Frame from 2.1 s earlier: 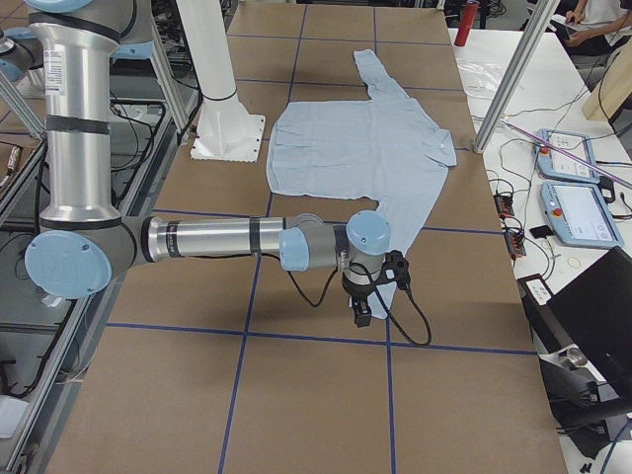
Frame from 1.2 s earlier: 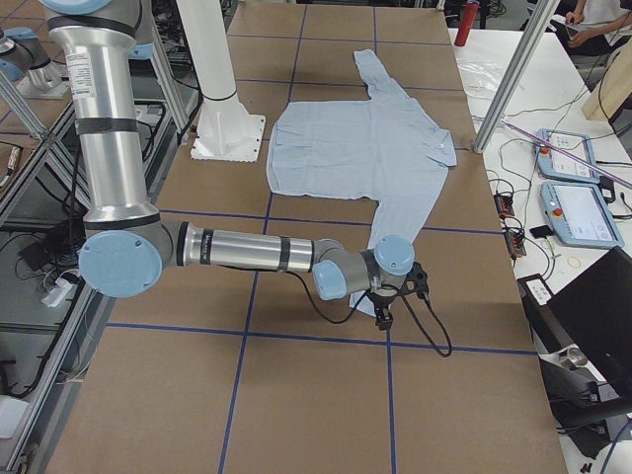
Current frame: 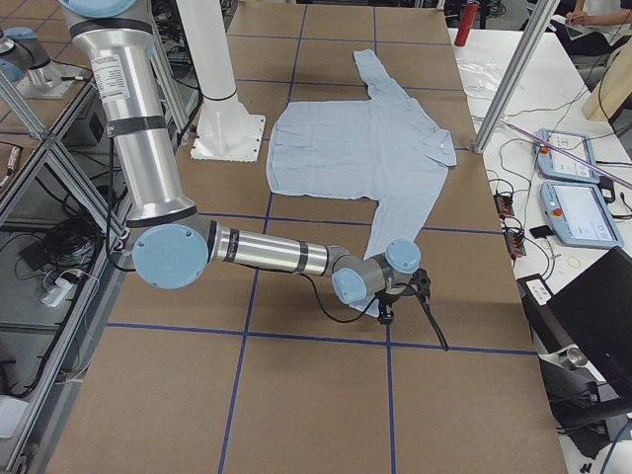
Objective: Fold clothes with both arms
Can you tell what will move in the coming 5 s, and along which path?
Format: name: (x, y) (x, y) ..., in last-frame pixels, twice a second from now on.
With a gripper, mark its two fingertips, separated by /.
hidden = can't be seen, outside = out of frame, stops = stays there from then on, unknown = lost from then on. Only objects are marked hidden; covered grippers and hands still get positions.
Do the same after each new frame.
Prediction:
light blue shirt: (367, 160) (367, 160) (367, 160) (366, 157) (365, 155) (364, 151) (363, 148) stops
robot's left gripper: outside outside outside outside outside outside outside outside/(362, 6) (366, 23)/(362, 29) (367, 41)/(366, 48) (367, 46)/(367, 52)
robot's right gripper: (378, 295)/(381, 319) (377, 303)/(379, 319) (382, 306)/(382, 306) (396, 239)/(396, 239) (392, 167)/(392, 167) (393, 124)/(393, 124) (391, 109)/(391, 109) (390, 99)/(388, 108) (386, 99)/(379, 118) (380, 109)/(373, 128) (379, 112)/(372, 131)

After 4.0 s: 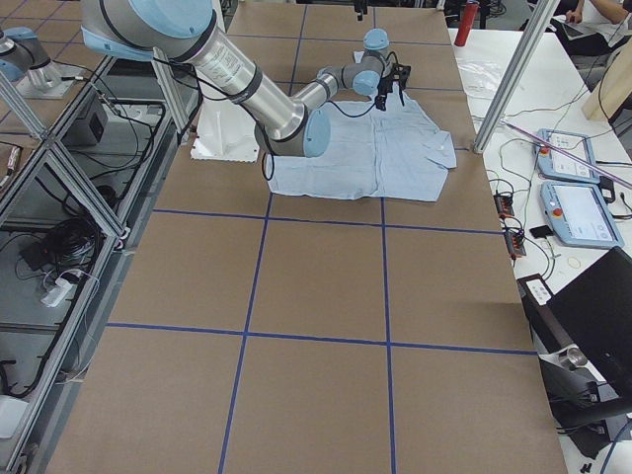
robot's left gripper: (366, 22)/(361, 28) (367, 41)/(366, 47) (367, 46)/(367, 52) (368, 48)/(368, 54) (367, 51)/(367, 57) (367, 54)/(367, 57) (374, 55)/(374, 55) (372, 84)/(373, 84) (385, 119)/(385, 119) (383, 136)/(383, 136) (373, 138)/(380, 140)
robot's right gripper: (387, 98)/(380, 116) (380, 109)/(373, 128) (379, 112)/(372, 131) (378, 113)/(371, 131) (378, 114)/(370, 133) (378, 114)/(370, 133) (377, 116)/(369, 135) (376, 142)/(370, 164) (373, 172)/(367, 195) (371, 179)/(366, 202) (367, 181)/(360, 203)

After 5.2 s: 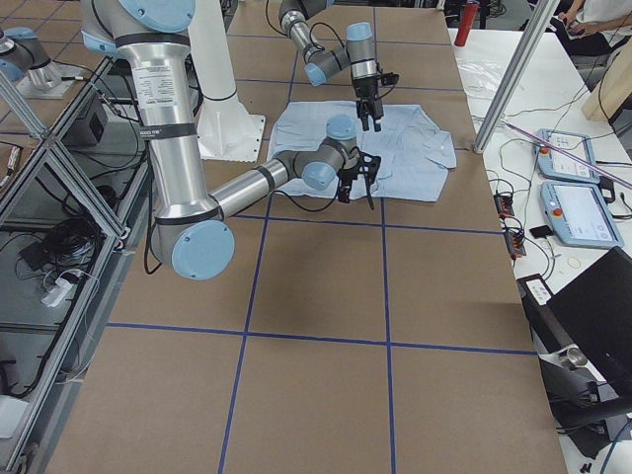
robot's left gripper: (368, 133)/(379, 134) (359, 116)/(368, 115) (358, 110)/(366, 107) (358, 108)/(366, 105) (356, 105)/(364, 101) (340, 99)/(348, 97) (300, 93)/(306, 98) (290, 98)/(295, 107) (289, 99)/(294, 108) stops
robot's right gripper: (357, 180)/(350, 202) (317, 178)/(305, 197) (292, 180)/(278, 197) (286, 184)/(273, 199) (281, 189)/(276, 196) (278, 188)/(278, 188) (279, 185)/(279, 185) stops

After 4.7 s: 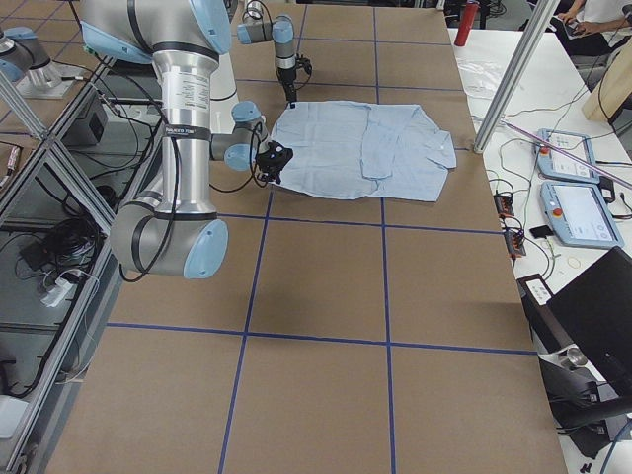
light blue shirt: (359, 150) (360, 150) (360, 149) (360, 148) (363, 147) (371, 147) (379, 149) (384, 150) (387, 151) stops
robot's left gripper: (290, 101)/(293, 109) (290, 104)/(293, 108) (292, 104)/(293, 105) (290, 100)/(290, 100) (288, 84)/(288, 84) (327, 67)/(327, 67) (355, 69)/(355, 69) (373, 85)/(373, 85) (388, 99)/(388, 99) (401, 102)/(401, 102) (410, 105)/(410, 105)
robot's right gripper: (279, 183)/(279, 183) (279, 182)/(279, 182) (279, 180)/(279, 180) (274, 175)/(274, 175) (271, 153)/(271, 153) (300, 142)/(299, 142) (340, 148)/(340, 148) (371, 160)/(371, 160) (393, 173)/(393, 173) (411, 183)/(411, 183) (415, 191)/(415, 191)

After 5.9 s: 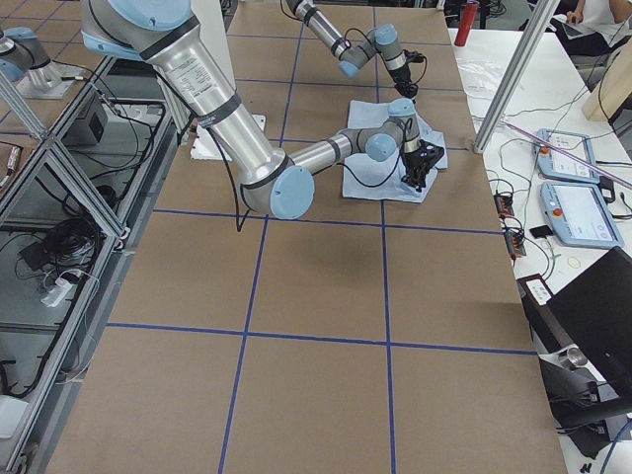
light blue shirt: (391, 152) (391, 152) (391, 152) (391, 152) (386, 152) (381, 153) (376, 153) (327, 164) (318, 166) (315, 166) (313, 167)
robot's left gripper: (412, 105)/(413, 106) (413, 99)/(416, 100) (407, 94)/(410, 94) (406, 92)/(409, 93) (405, 92)/(409, 93) (405, 92)/(409, 93) (405, 92)/(409, 92) (395, 92)/(399, 92) (370, 88)/(375, 87) (339, 94)/(346, 93) (328, 110)/(335, 111)
robot's right gripper: (423, 188)/(420, 192) (409, 177)/(402, 186) (368, 180)/(355, 193) (356, 187)/(344, 199) (353, 190)/(342, 201) (347, 194)/(346, 195) (316, 179)/(316, 179) (251, 160)/(250, 161) (231, 152)/(224, 158) (283, 134)/(265, 148) (322, 133)/(303, 147)

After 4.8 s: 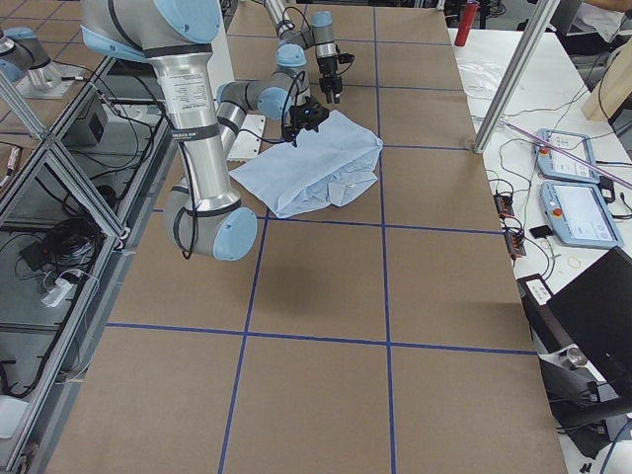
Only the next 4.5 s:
light blue shirt: (313, 167) (313, 167) (313, 167) (318, 164) (336, 153) (355, 142) stops
robot's left gripper: (331, 104)/(338, 104) (326, 116)/(332, 118) (327, 118)/(332, 120) (333, 118)/(334, 118) (368, 106)/(368, 106) (411, 107)/(411, 107) (405, 97)/(412, 98) (399, 73)/(408, 73) (394, 63)/(401, 64) (383, 55)/(389, 55)
robot's right gripper: (314, 132)/(294, 146) (325, 134)/(306, 147) (325, 134)/(306, 147) (325, 134)/(306, 147) (325, 133)/(306, 146) (329, 131)/(310, 145) (331, 126)/(315, 141) (316, 130)/(309, 145) (311, 134)/(311, 148) (306, 139)/(308, 152)

